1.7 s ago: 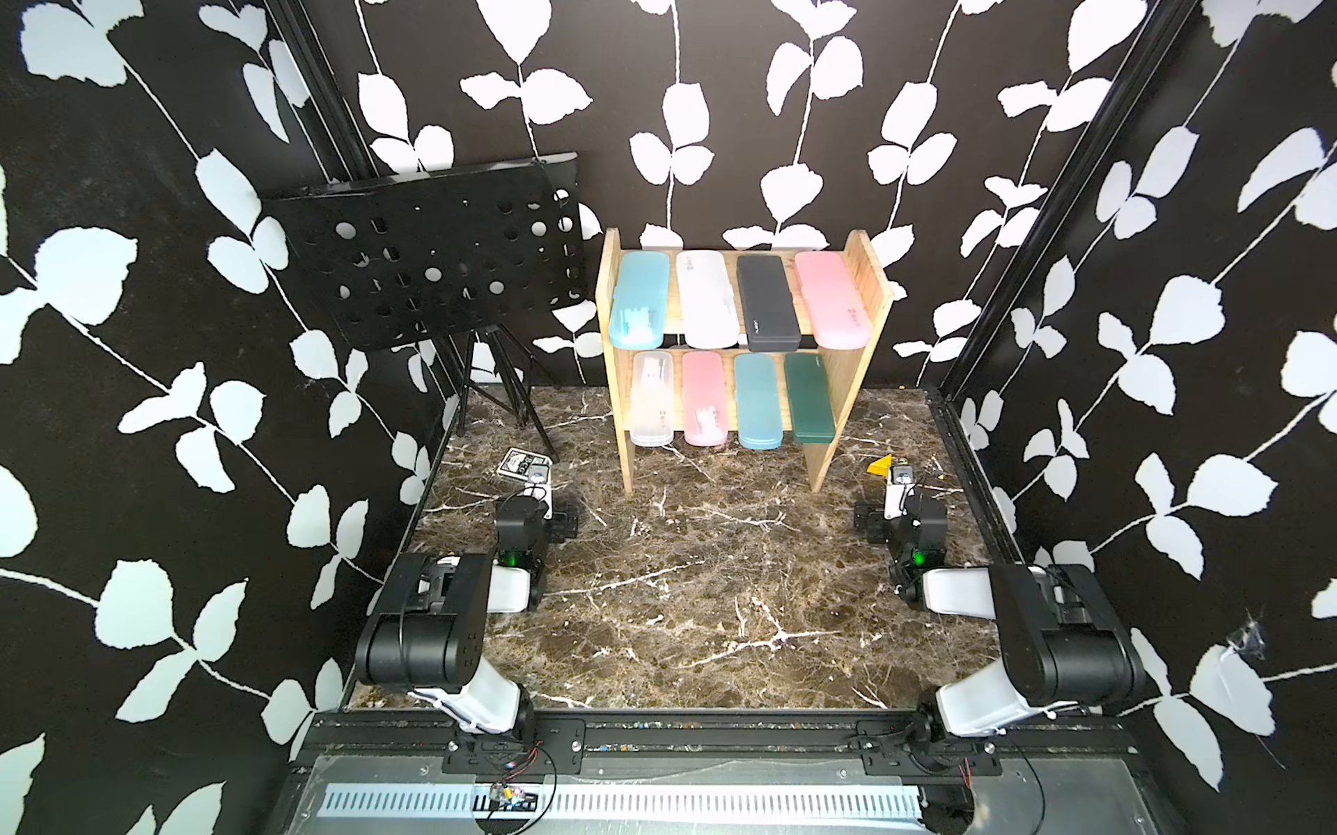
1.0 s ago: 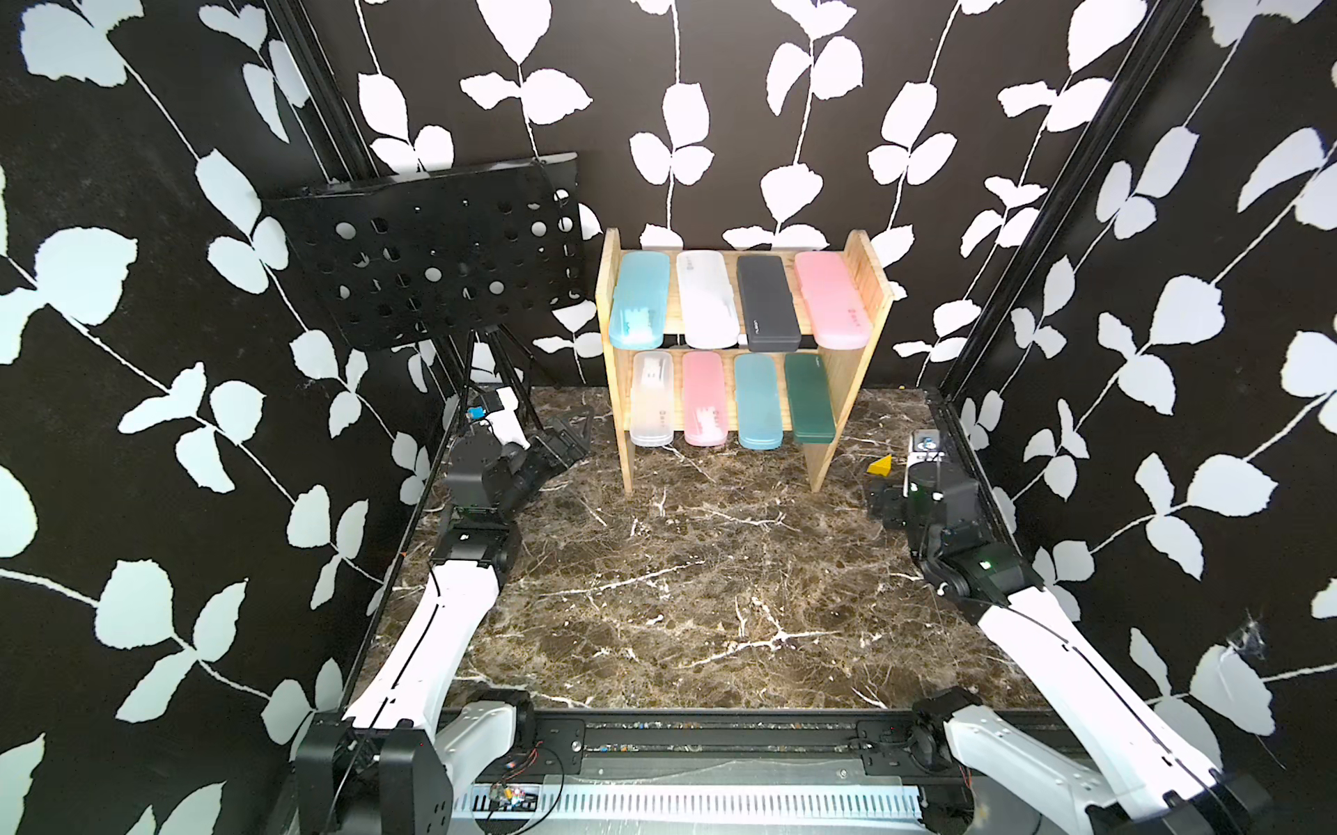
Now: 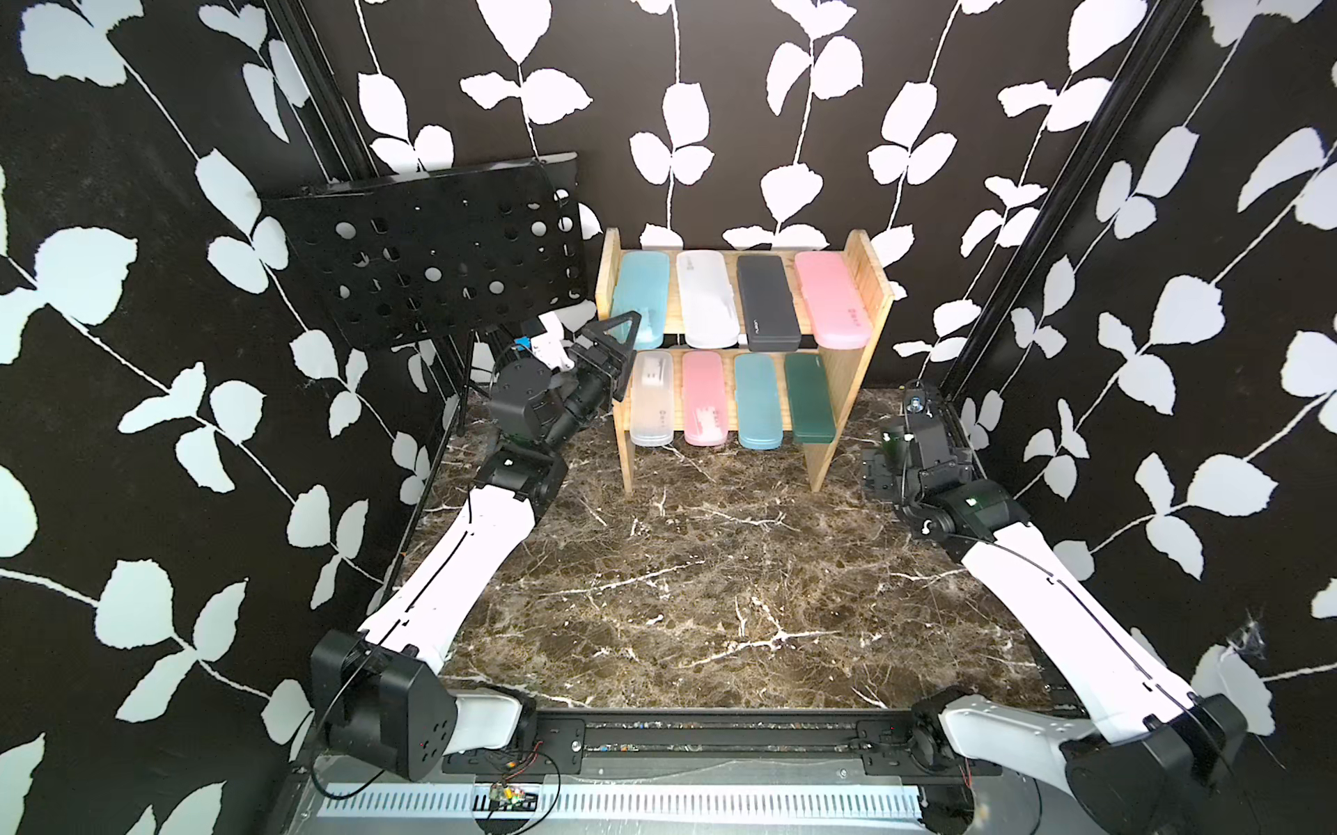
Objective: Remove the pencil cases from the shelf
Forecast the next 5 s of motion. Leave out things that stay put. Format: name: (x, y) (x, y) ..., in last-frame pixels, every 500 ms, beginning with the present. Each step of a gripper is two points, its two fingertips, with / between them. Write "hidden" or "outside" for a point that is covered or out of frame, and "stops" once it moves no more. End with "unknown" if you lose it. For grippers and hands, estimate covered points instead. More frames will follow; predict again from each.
light blue pencil case: (639, 299) (639, 297) (637, 291) (616, 286) (597, 297) (589, 339) (583, 344) (585, 350) (595, 357) (686, 390) (820, 504)
robot's left gripper: (631, 347)/(636, 315) (635, 338)/(637, 320) (632, 335)/(633, 329) (629, 338)/(632, 335) (586, 379)/(593, 381) (582, 412)/(590, 415) (576, 418)/(585, 422) (575, 422)/(583, 426) (576, 426)/(588, 431) (546, 422)/(592, 437) (549, 428)/(595, 435)
robot's right gripper: (878, 456)/(944, 458) (874, 452)/(941, 453) (872, 456)/(938, 457) (875, 422)/(948, 424) (738, 411)/(812, 393) (579, 376)/(644, 365) (550, 357)/(608, 358) (551, 354)/(604, 356) (561, 360)/(609, 362) (623, 385)/(675, 374) (837, 535)/(886, 531)

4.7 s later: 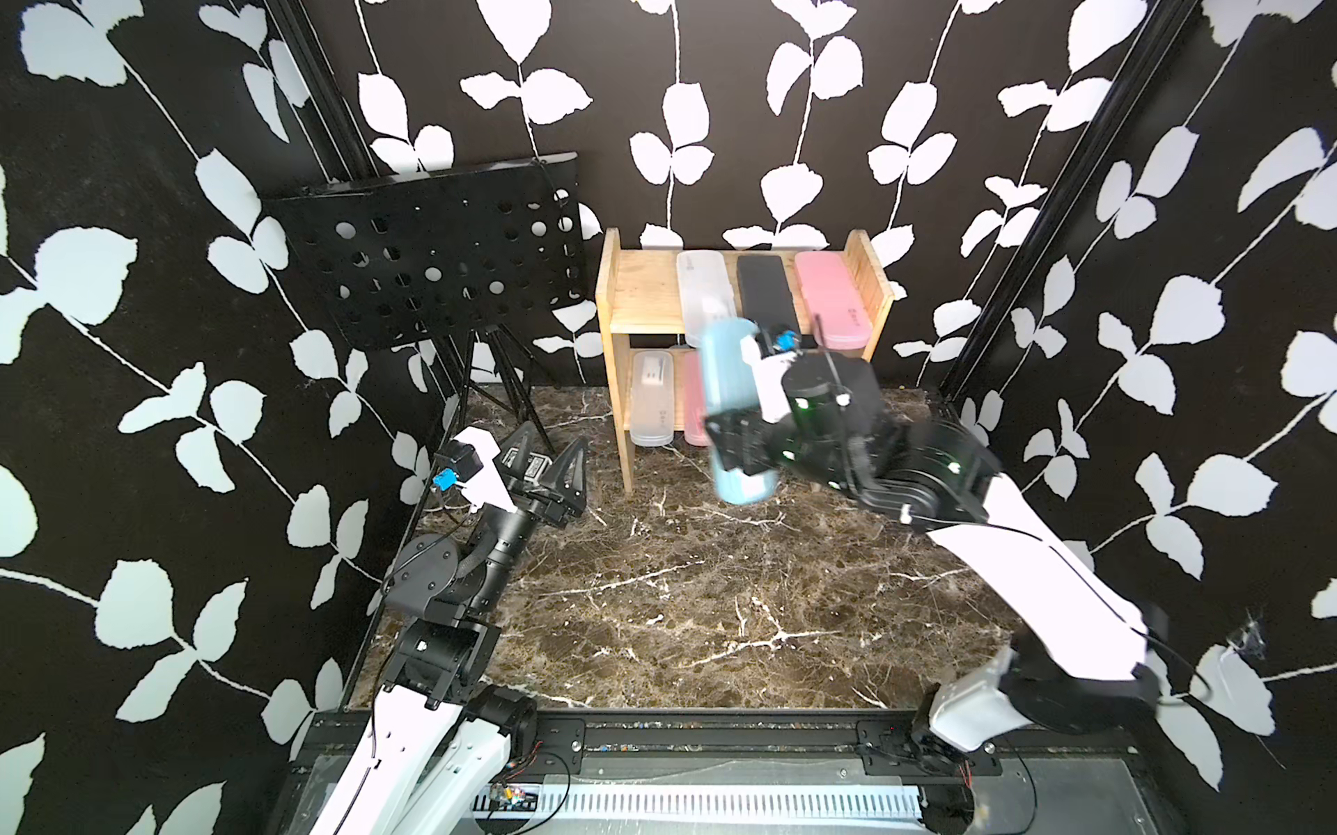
light blue pencil case: (737, 411) (875, 566) stops
translucent white pencil case: (706, 299) (706, 299) (706, 299) (706, 299) (706, 299) (706, 299) (706, 299) (706, 299) (705, 288) (679, 315) (650, 350)
robot's left gripper: (537, 425)/(585, 437) (558, 428)/(603, 435) (562, 434)/(608, 442) (564, 438)/(610, 446) (580, 436)/(623, 438) (635, 362)/(658, 346) (688, 349)/(703, 316) (697, 341)/(705, 320) (702, 335)/(705, 328) (692, 340)/(695, 335) (645, 426)/(651, 428)
robot's right gripper: (706, 421)/(756, 408) (848, 566)/(896, 564) (852, 565)/(894, 564) (852, 573)/(891, 571) (851, 562)/(899, 559) (874, 486)/(933, 494) (874, 473)/(932, 486) (871, 474)/(928, 488) (871, 473)/(927, 486) (857, 464)/(917, 471) (781, 399)/(837, 387)

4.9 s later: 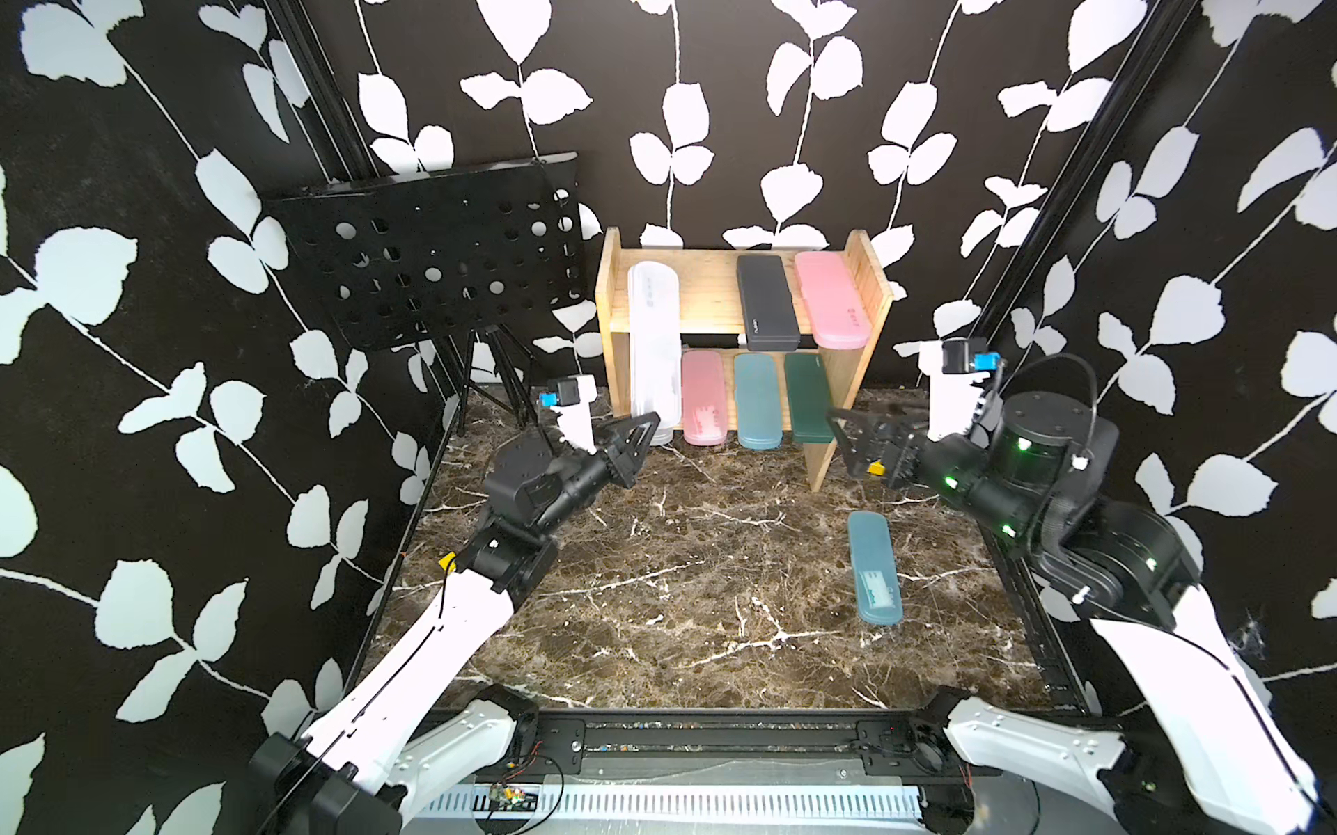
translucent white pencil case: (654, 349) (635, 355) (627, 361) (636, 378) (710, 458) (787, 540) (826, 574) (831, 576) (837, 576) stops
robot's left gripper: (650, 415)/(656, 416) (628, 433)/(635, 436) (622, 441)/(629, 445) (610, 438)/(638, 453) (579, 433)/(631, 452) (583, 434)/(636, 449) (585, 438)/(638, 452) (583, 440)/(637, 454) (580, 441)/(634, 455) (581, 441)/(635, 455) (642, 397)/(679, 392)
robot's right gripper: (821, 413)/(879, 405) (611, 392)/(666, 378) (596, 378)/(647, 366) (604, 382)/(648, 372) (703, 484)/(746, 471) (784, 555)/(826, 556) (808, 571)/(849, 572) (810, 573)/(851, 574) (818, 574)/(858, 573) (822, 572)/(874, 569) (844, 489)/(903, 493)

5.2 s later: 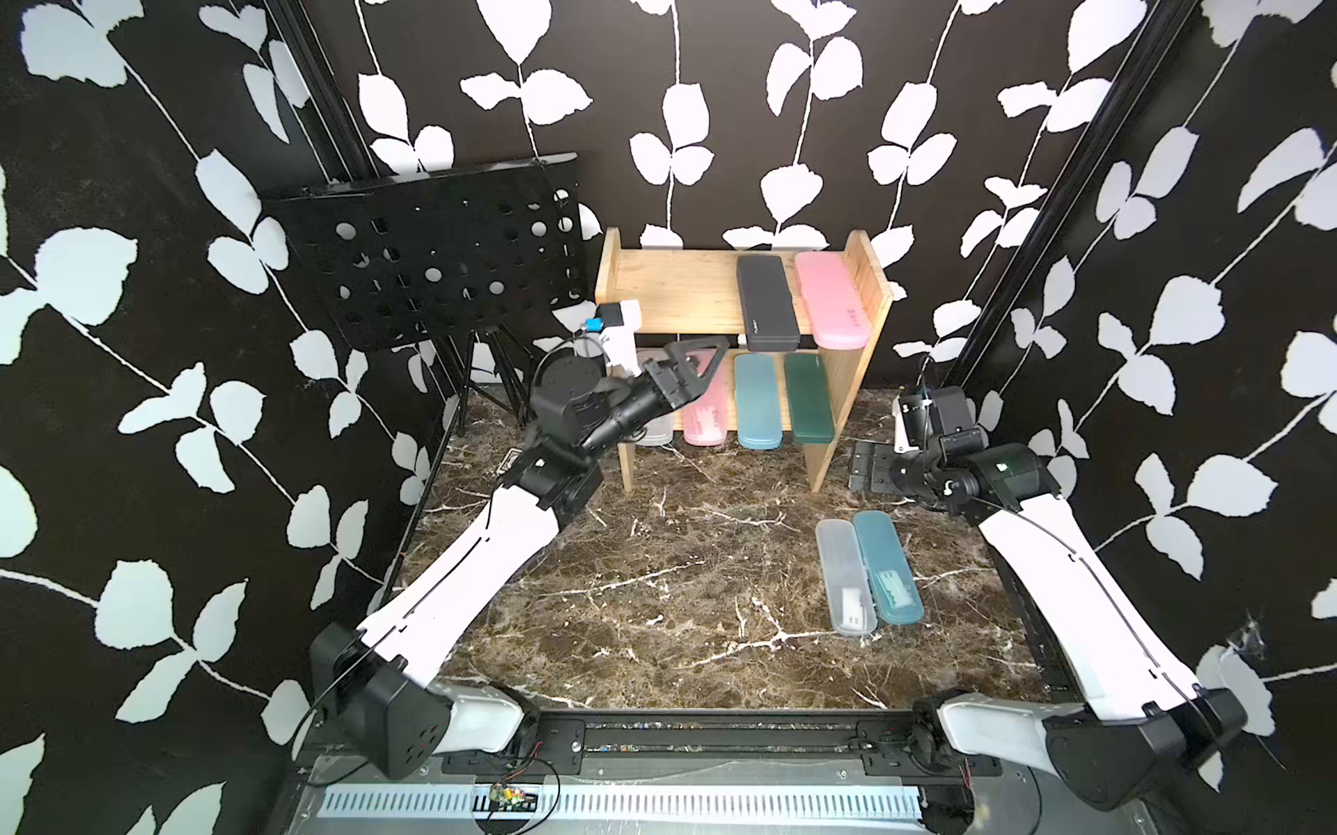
black pencil case: (767, 301) (767, 301) (767, 300) (766, 296) (752, 311) (695, 370) (670, 371) (701, 409) (750, 485) (792, 569) (802, 578)
robot's left gripper: (698, 359)/(725, 343) (747, 349)/(766, 315) (756, 344)/(769, 320) (765, 338)/(770, 330) (740, 364)/(747, 361) (676, 428)/(686, 433) (657, 434)/(667, 440) (638, 437)/(670, 455) (604, 440)/(657, 458) (621, 450)/(672, 467) (626, 453)/(676, 471)
robot's right gripper: (850, 465)/(911, 473) (849, 468)/(909, 476) (847, 452)/(908, 458) (848, 456)/(910, 461) (831, 431)/(893, 430) (701, 382)/(756, 374) (629, 388)/(683, 377) (642, 399)/(684, 390) (760, 511)/(800, 510) (768, 574)/(807, 574) (783, 583)/(821, 584)

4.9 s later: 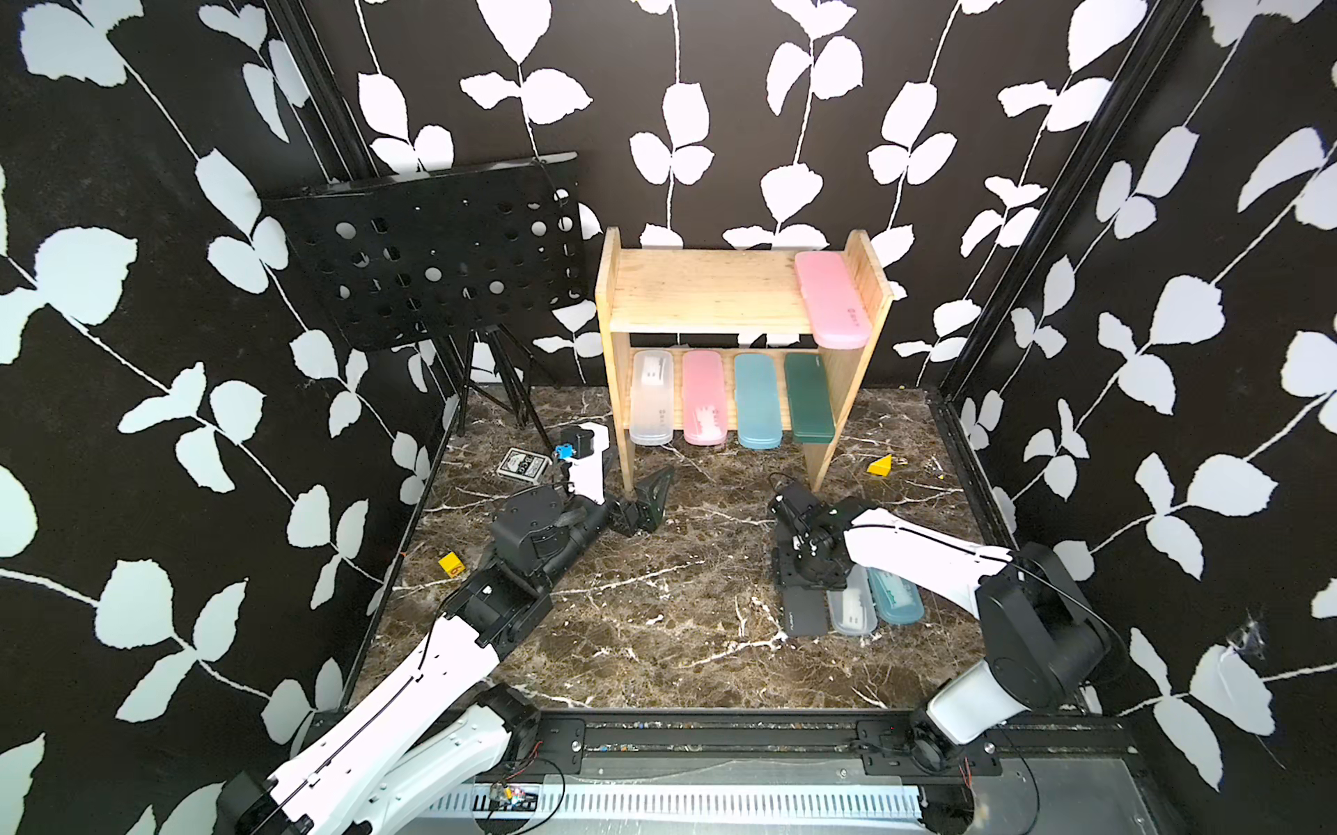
pink pencil case: (831, 299) (831, 299) (831, 299) (831, 299) (831, 299) (829, 299) (824, 299) (819, 299) (770, 342) (704, 382) (675, 392)
robot's left gripper: (623, 452)/(673, 469) (629, 455)/(679, 472) (633, 453)/(682, 470) (674, 406)/(718, 416) (788, 353)/(815, 334) (831, 337)/(857, 313) (839, 335)/(853, 322) (840, 340)/(844, 336) (769, 415)/(775, 415) (703, 454)/(710, 458) (680, 463)/(688, 467)
robot's right gripper: (780, 582)/(818, 583) (788, 580)/(826, 580) (786, 565)/(834, 562) (787, 531)/(832, 531) (842, 496)/(898, 509) (849, 487)/(904, 501) (851, 489)/(904, 503) (856, 489)/(909, 504) (838, 435)/(889, 442) (692, 387)/(744, 385) (632, 391)/(687, 381)

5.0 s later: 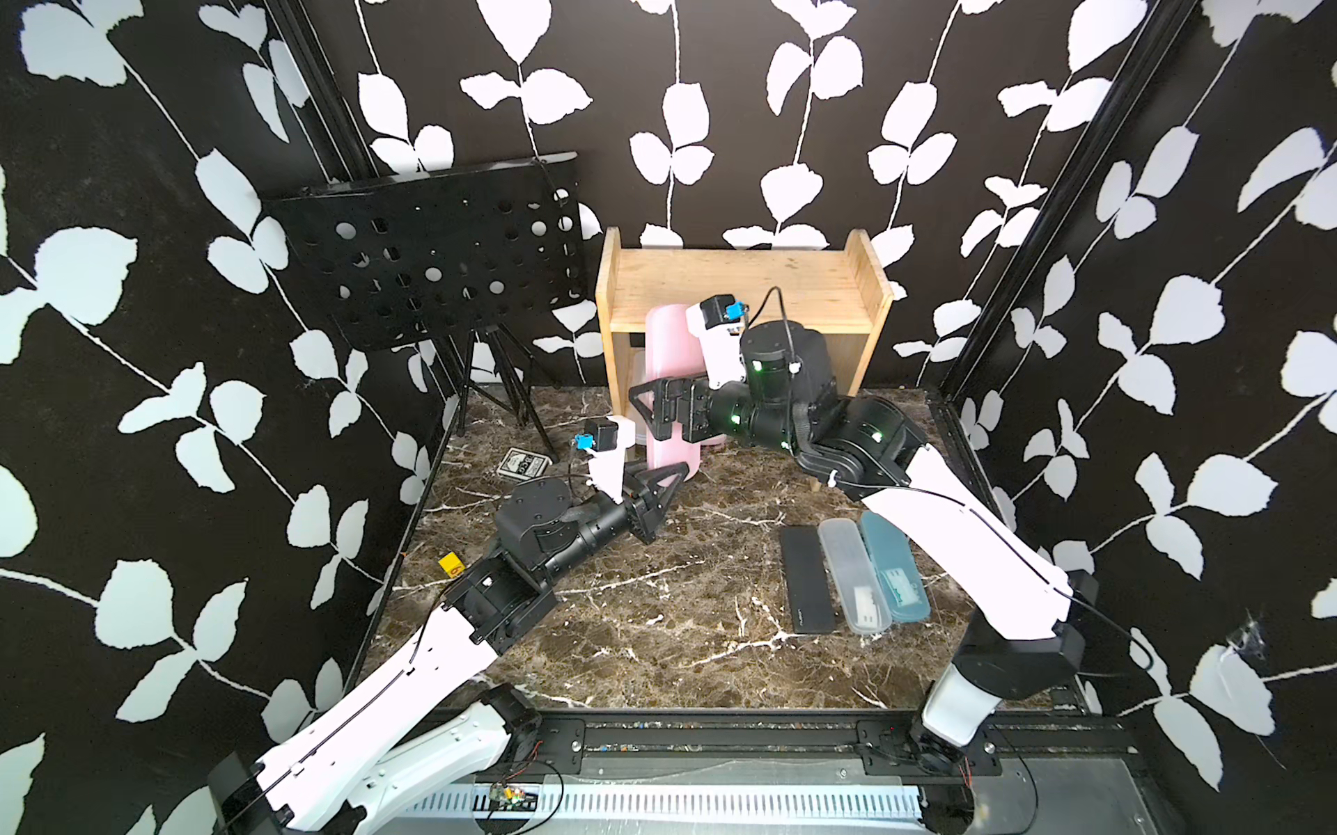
pink pencil case: (673, 392) (684, 401) (760, 470) (759, 545) (757, 574) (765, 585) stops
robot's left gripper: (680, 463)/(687, 468) (661, 457)/(695, 475) (597, 461)/(652, 474) (596, 471)/(653, 482) (603, 474)/(660, 486) (604, 474)/(661, 486) (605, 474)/(661, 486) (602, 475)/(658, 486) (595, 476)/(650, 483) (600, 465)/(640, 450) (617, 458)/(643, 432)
robot's right gripper: (631, 394)/(686, 383) (647, 403)/(693, 394) (726, 470)/(769, 466) (733, 550)/(775, 549) (729, 566)/(770, 565) (740, 579)/(781, 576) (751, 573)/(791, 571) (748, 575)/(794, 570) (723, 549)/(774, 541) (757, 494)/(813, 492) (774, 485)/(831, 487)

